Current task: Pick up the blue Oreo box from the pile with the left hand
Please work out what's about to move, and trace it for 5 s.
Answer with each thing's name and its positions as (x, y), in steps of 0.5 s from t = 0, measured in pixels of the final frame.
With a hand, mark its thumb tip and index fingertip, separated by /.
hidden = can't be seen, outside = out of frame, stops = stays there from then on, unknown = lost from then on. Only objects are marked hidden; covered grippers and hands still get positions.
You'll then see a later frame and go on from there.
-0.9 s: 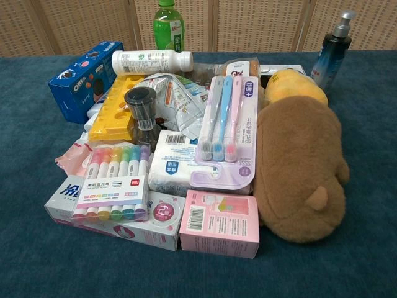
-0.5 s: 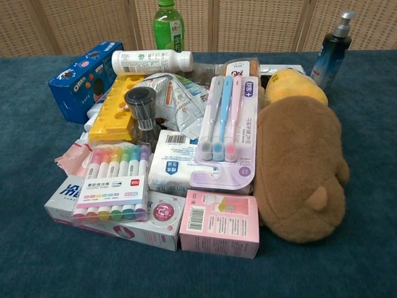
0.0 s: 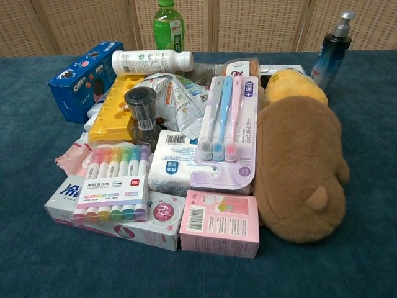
blue Oreo box: (89, 80) (89, 80) (89, 80) (89, 80) (87, 80) (80, 80) (76, 80) (76, 80) (82, 76) (69, 44) hidden
left robot hand: outside outside (21, 86)/(18, 32) (71, 88)/(66, 43) (74, 89)/(64, 47) (57, 90)/(46, 48) (20, 84)/(8, 42) (34, 88)/(24, 45) (57, 85)/(54, 56) (34, 54)/(31, 23) outside

